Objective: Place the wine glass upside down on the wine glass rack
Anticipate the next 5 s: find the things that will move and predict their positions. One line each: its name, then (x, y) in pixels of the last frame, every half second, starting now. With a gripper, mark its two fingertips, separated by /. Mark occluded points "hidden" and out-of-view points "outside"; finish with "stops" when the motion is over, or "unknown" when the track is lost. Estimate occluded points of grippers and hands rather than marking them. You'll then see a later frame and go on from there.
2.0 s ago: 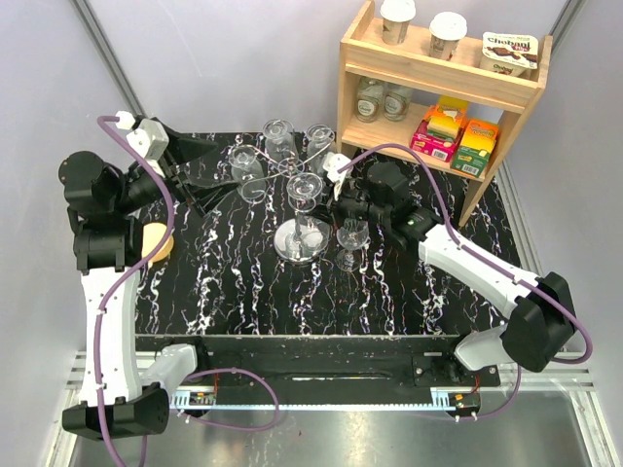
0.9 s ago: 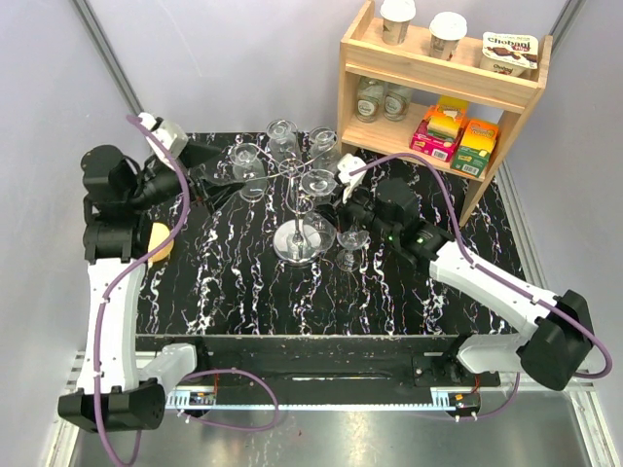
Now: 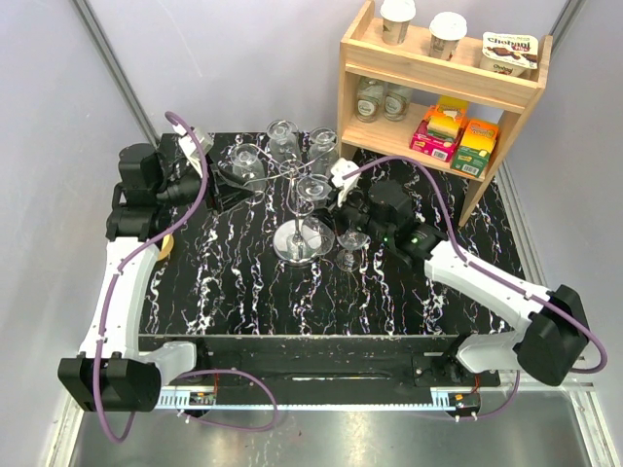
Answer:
clear round wine glass: (317, 220) (309, 215) (308, 221) (317, 221) (321, 221) (315, 220) (312, 218) (316, 213) (320, 207) (317, 201) (313, 193)
ribbed glass goblet: (283, 147) (286, 148) (285, 146) (286, 145) (286, 145) (286, 145) (288, 145) (293, 144) (298, 144) (296, 143) (293, 141)
robot's left gripper: (249, 183)/(255, 191) (251, 185)/(255, 189) (250, 183)/(254, 186) (251, 181)/(255, 184) (251, 180)/(255, 184) (249, 182)/(253, 185) (250, 177)/(253, 178) (255, 170)/(257, 170) stops
robot's right gripper: (313, 208)/(313, 208) (304, 204)/(304, 204) (304, 210)/(304, 210) (312, 206)/(312, 206) (321, 214)/(321, 214) (314, 214)/(314, 214) (310, 207)/(310, 207) (314, 207)/(314, 207) (321, 190)/(321, 190) (313, 184)/(313, 184) (311, 178)/(311, 178)

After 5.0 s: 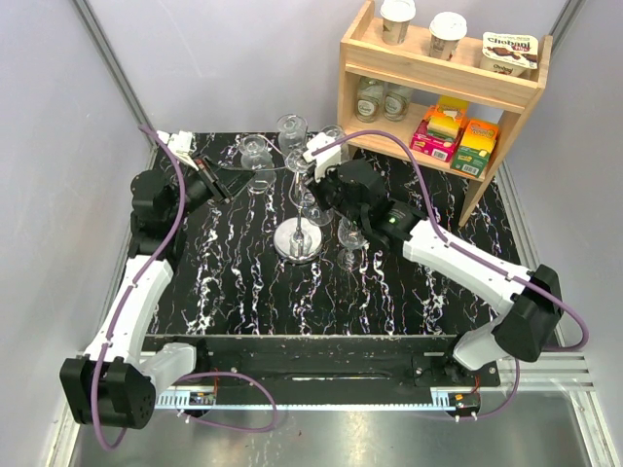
clear round wine glass: (312, 193) (314, 192) (315, 192) (317, 192) (320, 193) (320, 204) (320, 217) (318, 218) (317, 218) stops
robot's left gripper: (256, 172)/(258, 173) (256, 175)/(258, 175) (258, 178)/(262, 181) (281, 215)/(285, 221) (277, 217)/(281, 226) (260, 207)/(270, 218) (254, 199)/(265, 210) (252, 193)/(263, 203) (254, 188)/(257, 190) stops
robot's right gripper: (310, 178)/(310, 178) (311, 177)/(311, 177) (311, 177)/(311, 177) (315, 173)/(315, 173) (317, 176)/(317, 176) (321, 187)/(321, 187) (318, 204)/(318, 204) (315, 205)/(315, 205) (311, 206)/(311, 206) stops

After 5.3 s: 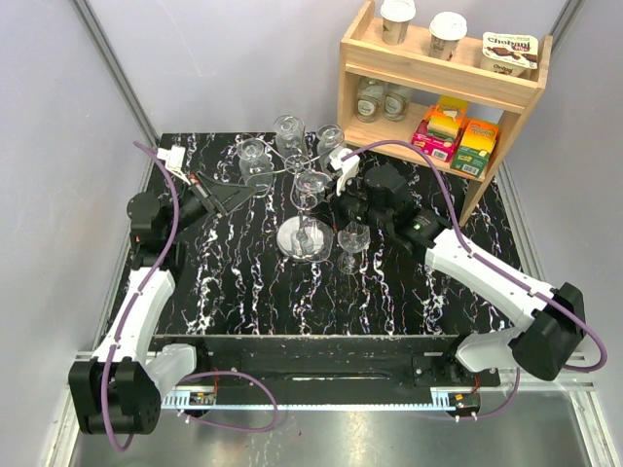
clear round wine glass: (312, 223) (319, 221) (326, 219) (329, 225) (330, 231) (315, 233) (296, 229) (290, 222) (299, 235) (302, 244) (299, 246)
ribbed glass goblet: hidden hidden hidden hidden (354, 185) (353, 182) (346, 175) (346, 170) (349, 176) stops
robot's left gripper: (255, 187)/(257, 188) (255, 187)/(257, 188) (258, 186)/(260, 187) (260, 187)/(261, 188) (262, 188)/(264, 189) (266, 192)/(267, 193) (265, 195)/(266, 196) (268, 204)/(268, 204) (266, 210)/(267, 211) (263, 221)/(267, 237) (268, 235)/(270, 257)
robot's right gripper: (309, 210)/(309, 210) (312, 208)/(312, 208) (320, 207)/(320, 207) (325, 211)/(325, 211) (322, 221)/(322, 221) (307, 225)/(307, 225) (284, 223)/(284, 223) (284, 205)/(284, 205) (296, 224)/(296, 224) (299, 242)/(299, 242) (287, 232)/(287, 232)

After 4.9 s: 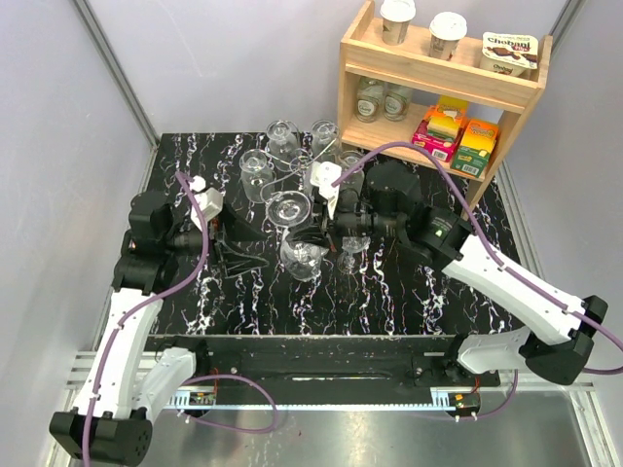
clear round wine glass: (298, 244) (301, 251) (305, 258) (304, 257) (301, 253) (301, 250) (304, 247) (310, 243) (316, 239) (324, 236) (352, 241)
robot's left gripper: (268, 237)/(269, 260) (260, 211)/(262, 241) (249, 194)/(257, 237) (258, 205)/(263, 247) (274, 205)/(275, 228) (276, 204)/(277, 214) (274, 201)/(275, 209) (270, 202)/(271, 208) (273, 195)/(275, 212) (263, 177)/(271, 209) (243, 164)/(257, 196)
robot's right gripper: (288, 232)/(288, 232) (297, 250)/(297, 250) (298, 252)/(298, 252) (287, 241)/(287, 241) (287, 239)/(287, 239) (289, 237)/(289, 237) (291, 231)/(291, 231) (295, 225)/(295, 225) (299, 219)/(299, 219) (311, 219)/(311, 219) (341, 224)/(341, 224)

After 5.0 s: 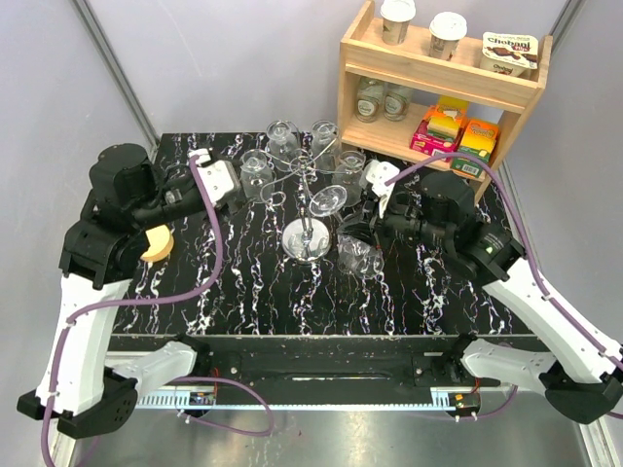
clear round wine glass: (351, 241) (357, 232) (349, 227) (347, 218) (337, 217) (329, 221) (324, 227) (326, 230) (328, 235) (327, 231) (326, 225)
robot's left gripper: (244, 164)/(257, 195) (246, 171)/(259, 201) (255, 181)/(266, 209) (256, 181)/(267, 210) (256, 183)/(267, 211) (257, 182)/(267, 211) (257, 184)/(268, 213) (257, 185)/(268, 214) (256, 184)/(267, 213) (256, 185)/(267, 214) (255, 173)/(268, 205)
robot's right gripper: (340, 224)/(340, 224) (349, 214)/(349, 214) (339, 214)/(339, 214) (342, 202)/(342, 202) (333, 203)/(333, 203) (324, 204)/(324, 204) (317, 211)/(317, 211) (318, 213)/(318, 213) (323, 222)/(323, 222) (321, 220)/(325, 215) (322, 222)/(330, 209)

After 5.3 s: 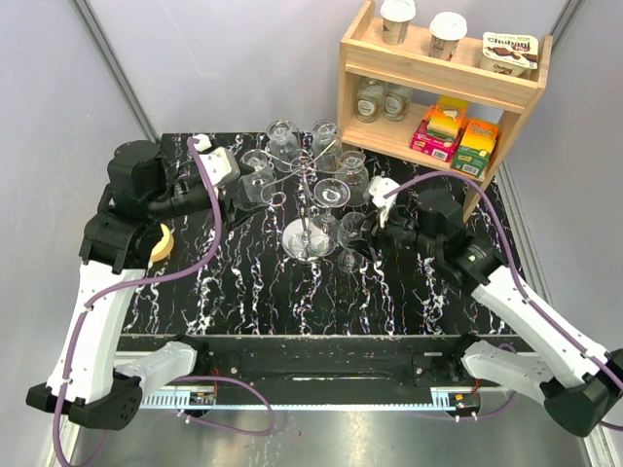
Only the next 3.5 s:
clear tall wine glass: (352, 239) (352, 239) (352, 239) (354, 240) (360, 243) (367, 250) (375, 246) (369, 244)
robot's left gripper: (255, 170)/(269, 203) (253, 169)/(267, 201) (253, 169)/(267, 201) (253, 169)/(267, 202) (252, 173)/(266, 205) (252, 174)/(265, 206) (263, 176)/(273, 206) (279, 175)/(285, 209)
robot's right gripper: (345, 241)/(354, 226) (365, 228)/(376, 218) (363, 220)/(373, 213) (363, 220)/(373, 213) (368, 221)/(375, 217) (383, 230)/(383, 230) (393, 230)/(393, 230) (387, 218)/(387, 218)

